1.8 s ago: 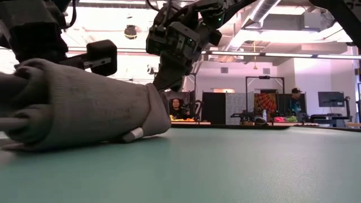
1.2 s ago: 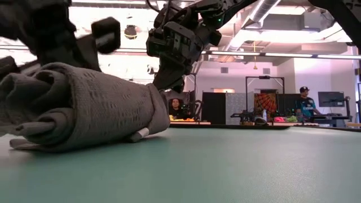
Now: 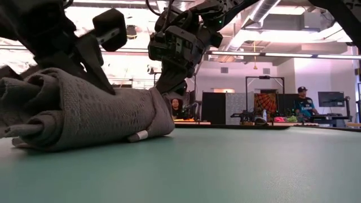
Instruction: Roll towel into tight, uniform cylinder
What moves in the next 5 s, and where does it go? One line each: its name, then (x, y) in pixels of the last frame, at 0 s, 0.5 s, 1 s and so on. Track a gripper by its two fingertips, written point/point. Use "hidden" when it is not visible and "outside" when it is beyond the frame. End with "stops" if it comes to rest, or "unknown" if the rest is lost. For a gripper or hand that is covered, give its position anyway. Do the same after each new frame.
rolled gray towel: (83, 111) (90, 116) (95, 116) (99, 117) (108, 119) (116, 121) (119, 122) (117, 122) (121, 122) stops
robot's left gripper: (119, 84)/(119, 84) (114, 117)/(114, 117) (105, 129)/(105, 129) (109, 129)/(109, 129) (107, 131)/(107, 131) (116, 129)/(116, 129) (118, 129)/(118, 129) (124, 116)/(124, 116) (129, 98)/(129, 98) (142, 44)/(142, 44) (111, 78)/(111, 78)
robot's right gripper: (154, 95)/(154, 95) (157, 96)/(157, 97) (171, 97)/(171, 102) (159, 71)/(158, 72) (150, 98)/(150, 99) (160, 131)/(160, 131) (166, 130)/(167, 131) (146, 83)/(146, 83) (153, 116)/(153, 116) (155, 124)/(156, 124) (153, 122)/(153, 122)

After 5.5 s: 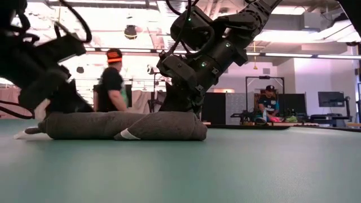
robot's left gripper: (104, 110)/(104, 110) (108, 116)/(108, 116) (120, 47)/(120, 47) outside outside (84, 9)/(84, 9) (94, 47)/(94, 47) (95, 54)/(95, 54) (98, 80)/(98, 80) stops
robot's right gripper: (155, 124)/(155, 124) (153, 122)/(154, 123) (151, 63)/(152, 65) outside outside (290, 12)/(288, 14) (288, 41)/(286, 43) (285, 56)/(284, 58) stops

